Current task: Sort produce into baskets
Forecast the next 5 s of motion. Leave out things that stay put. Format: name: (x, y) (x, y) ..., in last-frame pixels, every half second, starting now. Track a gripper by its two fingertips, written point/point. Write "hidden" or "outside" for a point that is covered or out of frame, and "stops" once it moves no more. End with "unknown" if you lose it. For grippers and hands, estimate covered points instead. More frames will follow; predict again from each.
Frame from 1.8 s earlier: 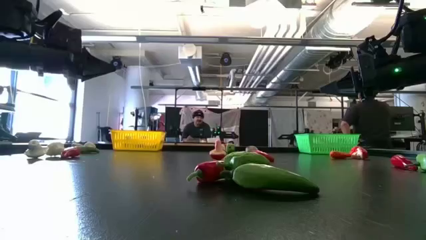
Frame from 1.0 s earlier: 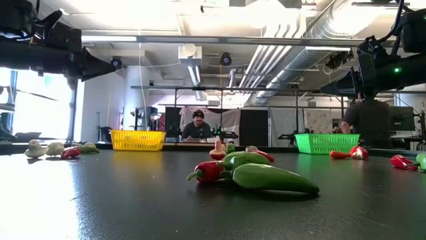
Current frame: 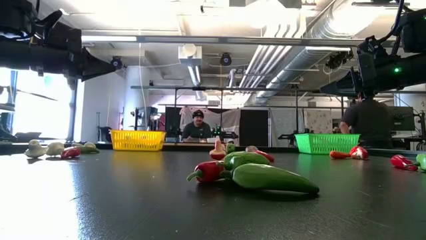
left gripper: (116, 69)/(114, 69) (116, 69)/(114, 69) (116, 67)/(114, 67) (116, 62)/(115, 62) (117, 57)/(116, 58) (120, 64)/(118, 65) (125, 79)/(123, 80) (135, 61)/(133, 63) (153, 65)/(151, 66) (173, 76)/(171, 77) (191, 90)/(189, 91)

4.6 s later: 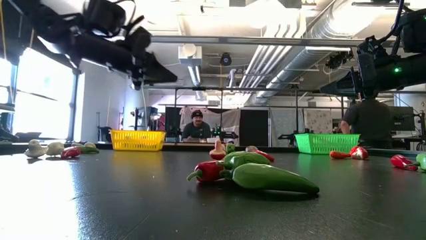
red-capped mushroom: (218, 151) (218, 151) (218, 151) (218, 151) (218, 151) (218, 151) (218, 151) (220, 137) (203, 119) (177, 123) (175, 109)
left gripper: (177, 79)/(175, 79) (194, 93)/(192, 93) (211, 106)/(209, 108) (223, 114)/(219, 116) (222, 118)/(214, 119) (223, 134)/(214, 135) (223, 142)/(216, 141) (225, 131)/(220, 131) (207, 117)/(202, 117) (181, 122)/(176, 122) (179, 107)/(173, 106)

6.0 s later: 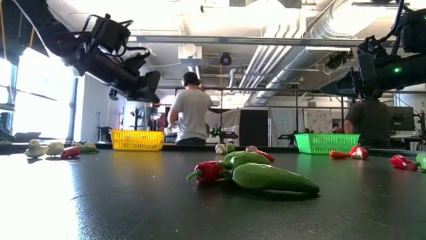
red-capped mushroom: (156, 103) (150, 119) (144, 134) hidden hidden hidden hidden hidden hidden hidden hidden
left gripper: (159, 101)/(154, 101) (154, 117)/(149, 117) (149, 132)/(142, 132) (157, 125)/(148, 125) (169, 111)/(158, 111) (180, 98)/(167, 98) (190, 79)/(181, 81) (195, 95)/(188, 97) (205, 93)/(199, 96) (207, 91)/(202, 94) (206, 89)/(201, 92)
right gripper: (319, 89)/(321, 91) (319, 89)/(321, 91) (319, 89)/(321, 91) (319, 89)/(321, 91) (319, 89)/(321, 91) (319, 89)/(321, 91) (319, 89)/(321, 91) (319, 89)/(321, 91) (319, 81)/(321, 83) (324, 113)/(322, 110) (325, 128)/(320, 123)

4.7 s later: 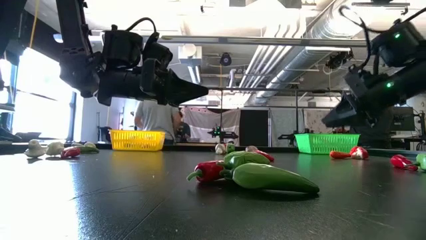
orange carrot: (341, 155) (341, 155) (341, 155) hidden hidden (417, 185) (312, 183) (314, 182) (314, 182) (311, 182) (321, 133)
long green pepper: (270, 178) (270, 178) (270, 178) (270, 178) (270, 178) (270, 178) (268, 177) (265, 177) (265, 177) (264, 177) (261, 176)
red-capped mushroom: (360, 153) (360, 153) (360, 153) (366, 154) (369, 154) (369, 154) (369, 154) (369, 154) hidden hidden hidden
left gripper: (208, 91)/(203, 93) (205, 89)/(200, 91) (196, 91)/(193, 93) stops
right gripper: (326, 125)/(322, 121) (324, 129)/(318, 123) (326, 127)/(322, 123) (331, 147)/(327, 144) (340, 152)/(335, 150) (355, 136)/(348, 133) (338, 122)/(334, 122) (293, 107)/(297, 105) (363, 169)/(334, 175) (338, 199)/(325, 185) (343, 141)/(336, 133)

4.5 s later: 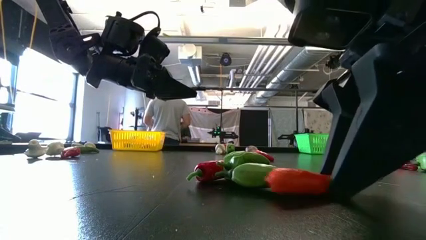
orange carrot: (311, 182) (321, 133) (327, 95) (321, 101) (328, 113) hidden hidden hidden hidden hidden hidden
left gripper: (197, 93)/(194, 94) (197, 93)/(194, 94) (197, 93)/(194, 95) (198, 92)/(194, 93) (200, 85)/(196, 87) stops
right gripper: (338, 199)/(325, 185) (343, 141)/(336, 133) (344, 96)/(342, 93) (332, 103)/(330, 99) (335, 117)/(333, 114) (330, 128)/(325, 125) (324, 138)/(317, 137) (305, 112)/(302, 109) (298, 113)/(296, 109) (290, 98)/(291, 95) (286, 85)/(289, 86)

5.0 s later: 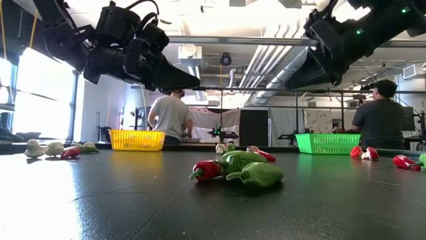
slim red chili pepper: (264, 157) (264, 157) (264, 157) (268, 140) (274, 111) hidden hidden hidden hidden hidden hidden
right gripper: (286, 85)/(289, 86) (276, 113)/(276, 112) (266, 141)/(263, 138) (267, 138)/(264, 133) (276, 113)/(274, 107) (292, 110)/(286, 106) (312, 123)/(301, 120) (333, 135)/(315, 134) (315, 116)/(305, 114) (299, 107)/(295, 104) (291, 104)/(289, 101)

